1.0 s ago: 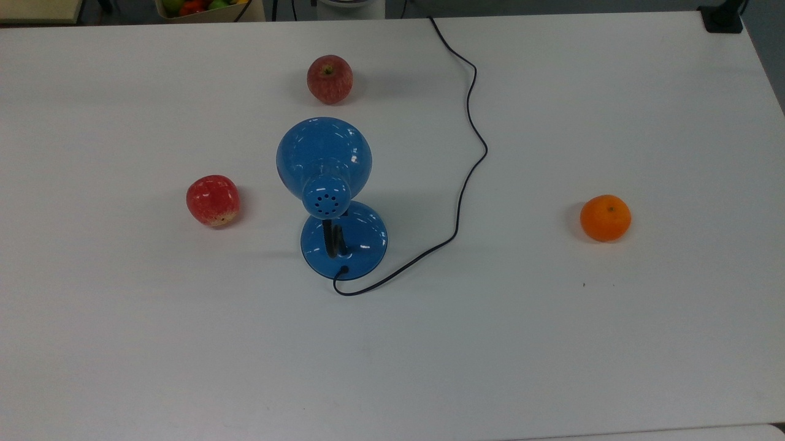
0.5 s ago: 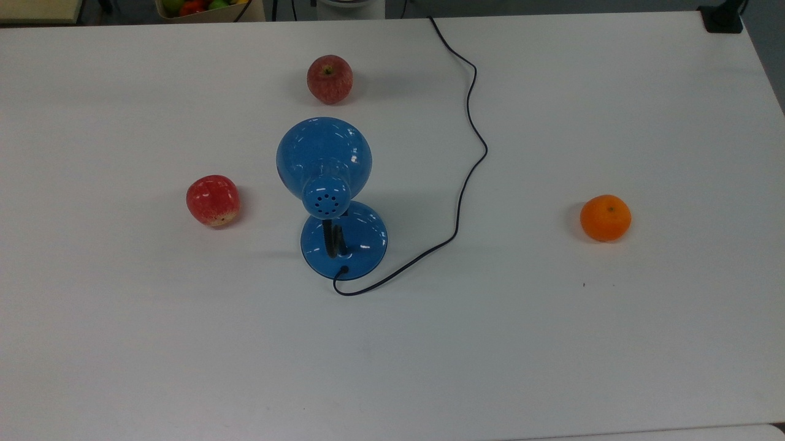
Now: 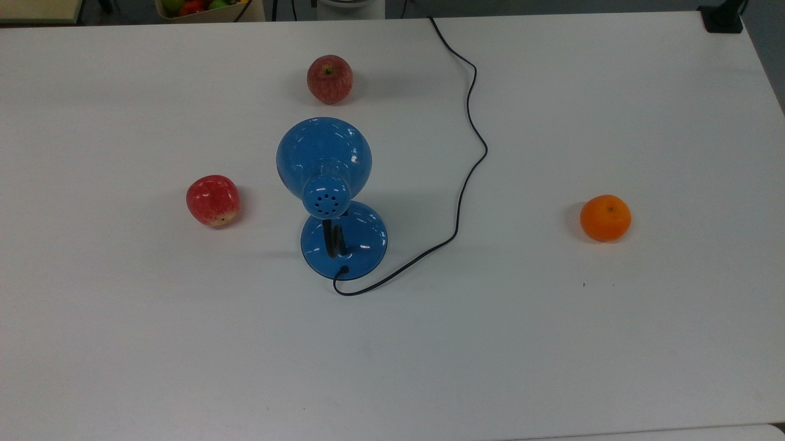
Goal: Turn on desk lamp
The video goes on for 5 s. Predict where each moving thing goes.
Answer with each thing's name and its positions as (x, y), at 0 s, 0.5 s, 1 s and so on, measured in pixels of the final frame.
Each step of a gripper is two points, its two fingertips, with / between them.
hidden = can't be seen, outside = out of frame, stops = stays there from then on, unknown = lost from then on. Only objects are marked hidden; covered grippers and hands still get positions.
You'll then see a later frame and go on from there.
robot gripper: outside outside outside (292, 36)/(298, 36) (312, 98)/(317, 98) (332, 151)/(337, 151) (345, 191)/(349, 191) (346, 204)/(351, 204) (343, 209)/(348, 209) stops

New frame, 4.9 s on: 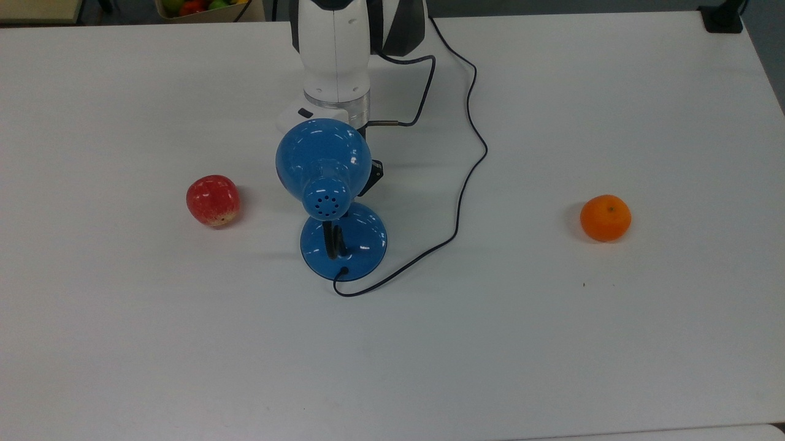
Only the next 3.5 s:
robot gripper: (341, 213)/(346, 213) (340, 216)/(345, 216) (338, 216)/(343, 216) (332, 186)/(337, 186) (322, 118)/(327, 118) (312, 55)/(318, 55) outside outside

